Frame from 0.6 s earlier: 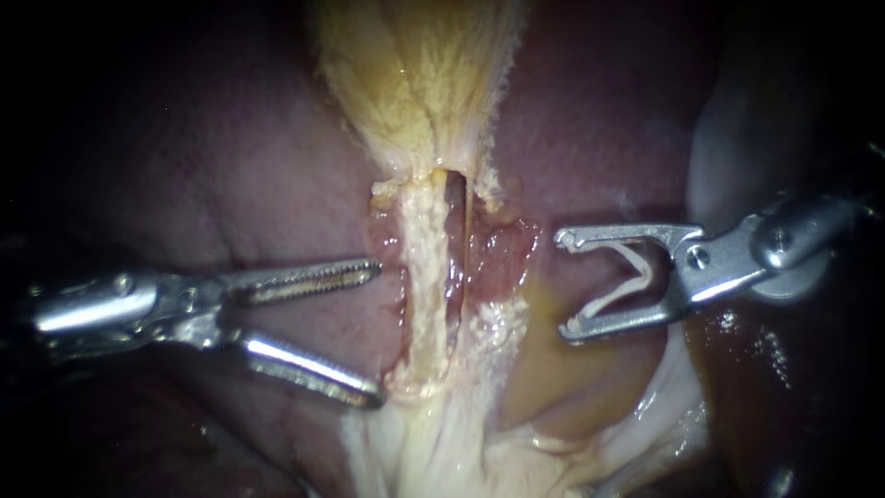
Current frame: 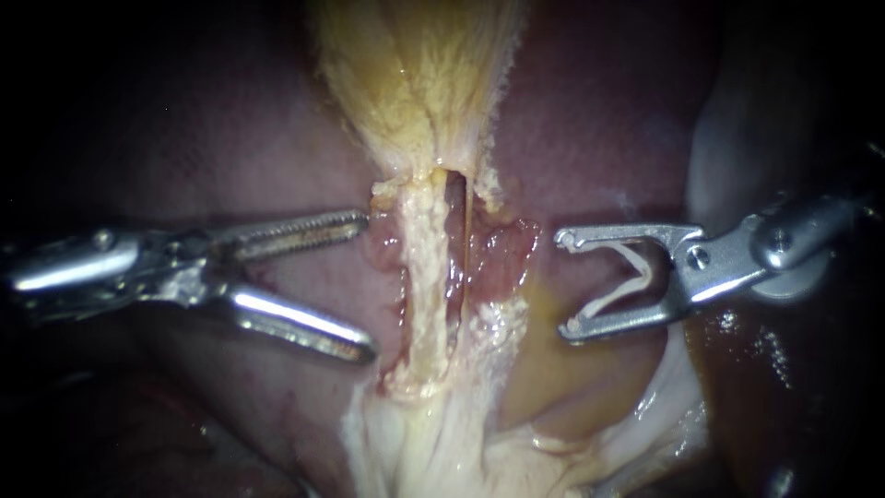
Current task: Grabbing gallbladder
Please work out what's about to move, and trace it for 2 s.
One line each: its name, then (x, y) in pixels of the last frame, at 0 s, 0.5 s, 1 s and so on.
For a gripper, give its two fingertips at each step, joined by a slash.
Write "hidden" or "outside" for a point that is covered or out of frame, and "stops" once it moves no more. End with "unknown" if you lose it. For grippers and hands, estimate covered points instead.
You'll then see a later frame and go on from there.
left gripper: (368, 219)/(372, 354) (388, 193)/(393, 284) (408, 167)/(415, 213) (408, 177)/(405, 201) (370, 151)/(363, 174)

